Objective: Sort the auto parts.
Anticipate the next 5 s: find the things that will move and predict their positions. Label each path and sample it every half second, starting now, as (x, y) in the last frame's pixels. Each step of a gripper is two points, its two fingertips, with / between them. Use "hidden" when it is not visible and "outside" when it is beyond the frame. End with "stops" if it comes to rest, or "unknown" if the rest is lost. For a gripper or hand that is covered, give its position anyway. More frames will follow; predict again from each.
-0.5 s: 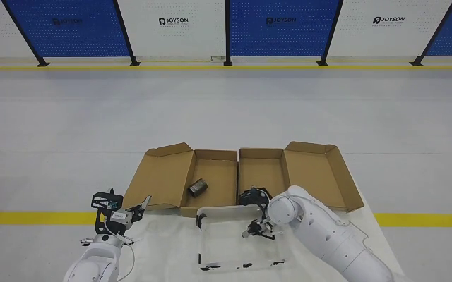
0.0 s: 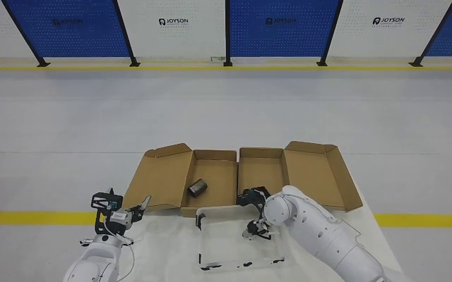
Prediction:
white ring: (248, 234) (245, 238) (242, 242) (242, 243) (241, 243) (240, 244) (241, 245) (241, 245) (241, 241) (238, 237) (246, 244)
right gripper: (248, 238)/(249, 232) (249, 241)/(251, 234) (251, 243)/(253, 236) (246, 236)/(250, 232) (242, 235)/(247, 231) (238, 236)/(244, 233) (238, 240)/(244, 237) (240, 241)/(245, 237) (240, 239)/(245, 235) (237, 237)/(241, 233) (245, 245)/(246, 239)

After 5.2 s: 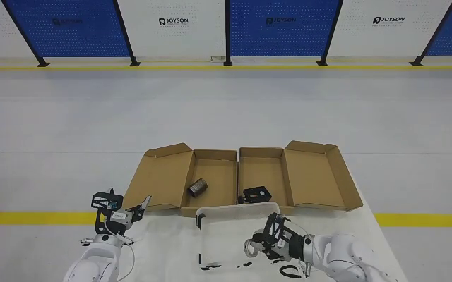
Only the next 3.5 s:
white ring: (251, 247) (255, 215) (260, 183) (260, 165) (255, 170) (249, 175) stops
right gripper: (249, 249)/(249, 242) (254, 217)/(254, 210) (258, 185)/(259, 178) (261, 165)/(262, 158) (260, 163)/(262, 157) (260, 161)/(261, 156) (255, 168)/(259, 162) (276, 177)/(280, 171)

